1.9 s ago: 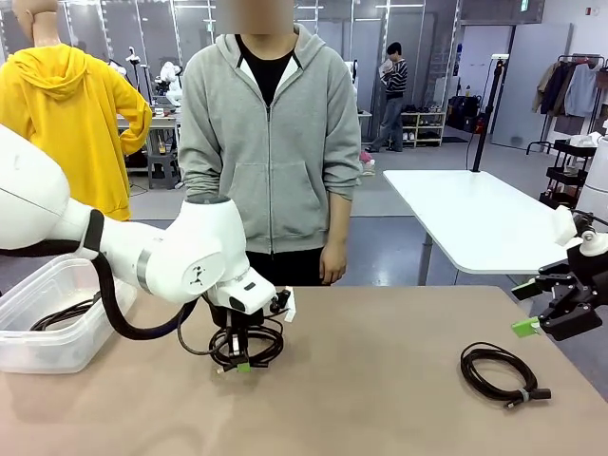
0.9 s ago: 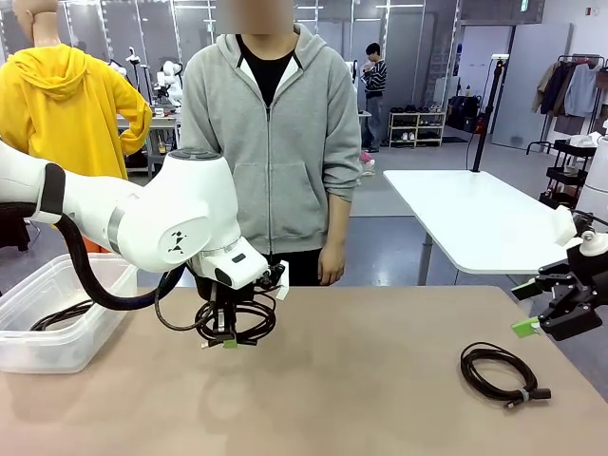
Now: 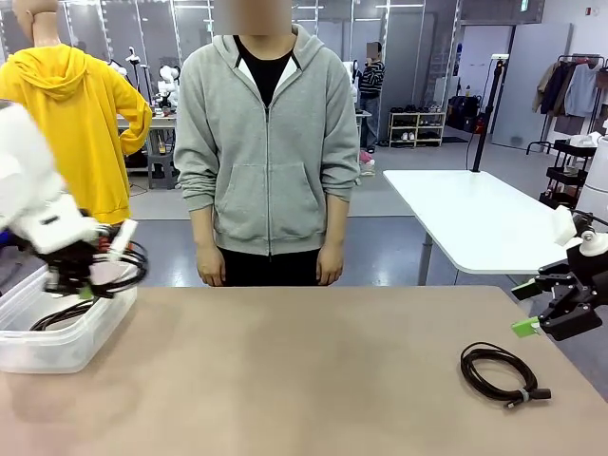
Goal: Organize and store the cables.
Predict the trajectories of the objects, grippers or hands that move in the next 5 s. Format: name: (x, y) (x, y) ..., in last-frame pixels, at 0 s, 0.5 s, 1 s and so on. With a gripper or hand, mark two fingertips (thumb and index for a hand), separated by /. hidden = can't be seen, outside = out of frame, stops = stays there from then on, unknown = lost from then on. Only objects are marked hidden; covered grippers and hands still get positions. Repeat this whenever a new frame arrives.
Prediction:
coiled black cable: (106, 270) (46, 267) (61, 281) (65, 305) stops
hand on the left: (223, 279)/(219, 287) (222, 279)/(219, 287) (222, 279)/(219, 287) (224, 279)/(220, 287) (224, 279)/(220, 287) (229, 279)/(225, 287) (234, 279)/(230, 287) (238, 279)/(235, 287) stops
hand on the right: (317, 278)/(321, 285) (315, 278)/(319, 286) (315, 278)/(319, 286) (318, 279)/(322, 286) (318, 279)/(322, 286) (323, 279)/(327, 286) (328, 279)/(332, 285) (333, 278)/(336, 285) stops
robot's left gripper: (88, 297)/(91, 292) (26, 295)/(28, 290) (44, 307)/(46, 301) (46, 323)/(54, 296) (41, 315)/(48, 285) (41, 313)/(47, 283) (41, 314)/(48, 284) (48, 307)/(53, 277) (48, 289)/(44, 264) (33, 296)/(31, 270) (37, 301)/(34, 276)

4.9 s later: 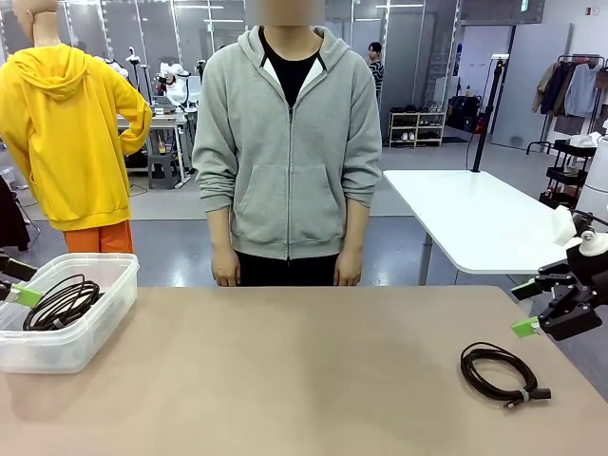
coiled black cable: (500, 374) (500, 374) (500, 374) (500, 374) (500, 374) (500, 374) (501, 359) (503, 333) (476, 312) (404, 297) (306, 313)
robot's right gripper: (516, 298)/(516, 331) (522, 297)/(533, 338) (516, 335)/(541, 373) (515, 379)/(537, 419) (516, 382)/(540, 423) (520, 406)/(530, 424) (522, 407)/(523, 407) (524, 386)/(527, 391) (505, 327)/(508, 334) (413, 317)/(414, 324) (305, 330)/(305, 337)

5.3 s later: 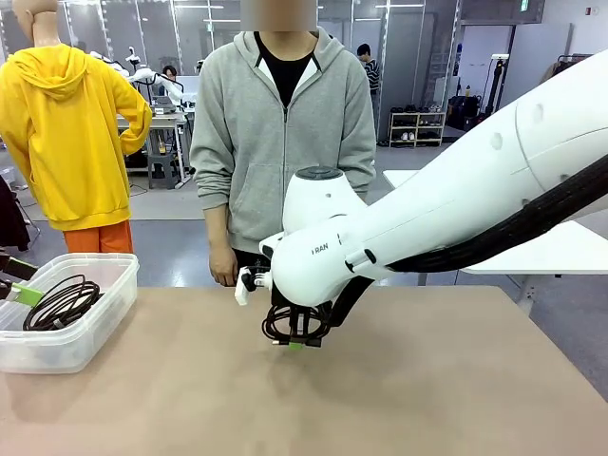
coiled black cable: (296, 324) (295, 348) (295, 353) (295, 358) stops
robot's left gripper: (37, 300)/(35, 275) (37, 300)/(35, 275) (37, 300)/(35, 275) (37, 300)/(35, 275) (64, 291)/(62, 263) (147, 293)/(149, 260) (217, 333)/(223, 292) (253, 370)/(258, 327) (253, 366)/(257, 323) (281, 382)/(285, 340) (295, 387)/(295, 348)
robot's right gripper: (294, 342)/(293, 349) (292, 364)/(291, 371) (294, 359)/(292, 383) (294, 348)/(292, 378) (324, 305)/(317, 339) (427, 281)/(419, 314) (514, 271)/(505, 300) (556, 276)/(554, 307) stops

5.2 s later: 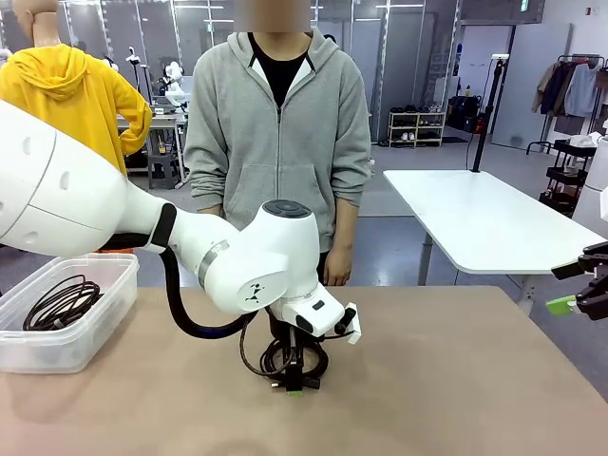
coiled black cable: (295, 360) (294, 361) (294, 363) (294, 364) (292, 343) (290, 322) (289, 322) (175, 279) (63, 282) (64, 291) (66, 300)
robot's left gripper: (295, 392)/(294, 354) (293, 394)/(292, 375) (297, 387)/(296, 383) (298, 387)/(297, 381) (294, 349)/(295, 342) (289, 344)/(290, 337) (288, 345)/(289, 338) (159, 302)/(163, 295) (41, 306)/(45, 299) (34, 304)/(34, 299) (56, 301)/(55, 287)

